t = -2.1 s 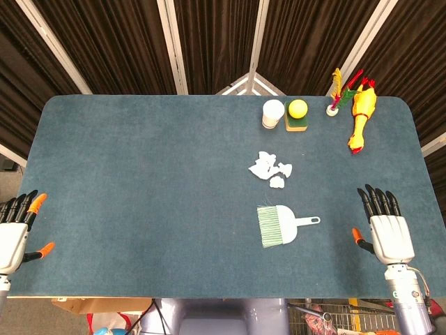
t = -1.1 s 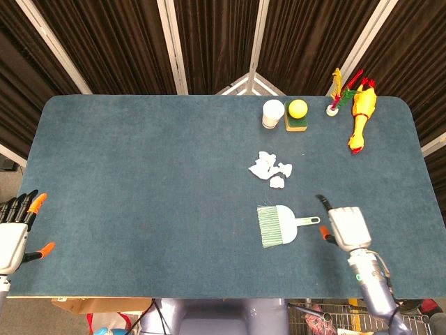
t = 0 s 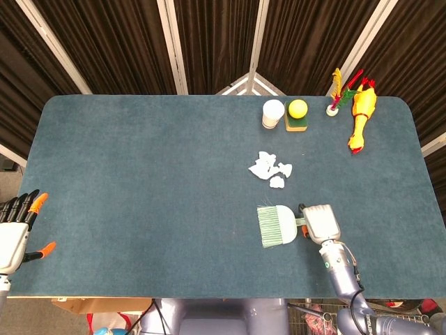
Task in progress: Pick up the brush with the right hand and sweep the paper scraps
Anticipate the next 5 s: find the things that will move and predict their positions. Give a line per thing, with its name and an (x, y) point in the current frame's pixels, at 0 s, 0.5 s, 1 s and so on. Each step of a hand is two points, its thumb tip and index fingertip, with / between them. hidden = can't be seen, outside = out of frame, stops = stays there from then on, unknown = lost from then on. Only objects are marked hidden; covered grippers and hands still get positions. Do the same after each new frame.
green hand brush: (286, 225) (286, 225) (287, 226) (289, 216) (284, 199) (269, 181) (277, 169) (304, 159) (305, 159) (274, 171) (289, 170)
crumpled white paper scrap: (266, 159) (266, 159) (266, 159) (266, 159) (266, 159) (266, 159) hidden hidden (285, 153) (285, 153) (290, 151)
small twisted white paper scrap: (285, 170) (285, 170) (285, 170) (285, 170) (285, 170) (285, 170) hidden hidden (294, 168) hidden hidden
right robot hand: (304, 225)/(301, 207) (306, 228)/(303, 210) (305, 228)/(304, 213) (308, 217)/(307, 202) (304, 202)/(303, 185) (286, 183)/(283, 166) (291, 170)/(288, 154) (318, 161)/(316, 143) (318, 160)/(317, 142) (286, 169)/(282, 152) (299, 168)/(296, 152)

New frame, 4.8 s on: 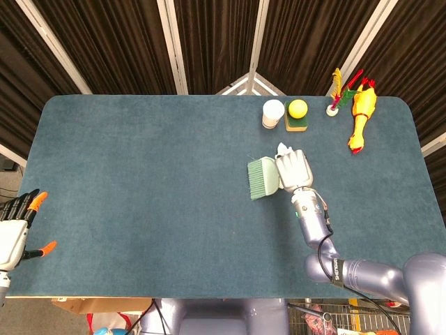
green hand brush: (272, 176) (314, 160) (320, 152) (298, 166) (296, 170) (316, 153) (325, 155) (318, 181) (307, 213) (309, 224) (309, 226)
crumpled white paper scrap: (285, 153) (298, 147) hidden (304, 143) stops
small round white paper wad: (277, 182) (291, 176) (294, 177) hidden (292, 179) stops
right robot hand: (282, 173)/(277, 158) (325, 161)/(324, 144) (334, 154)/(333, 135) (309, 164)/(305, 147) (308, 167)/(304, 151) (332, 152)/(330, 136) (344, 156)/(343, 139) (337, 184)/(335, 166) (324, 214)/(320, 192) (329, 223)/(322, 194) (345, 229)/(338, 192)

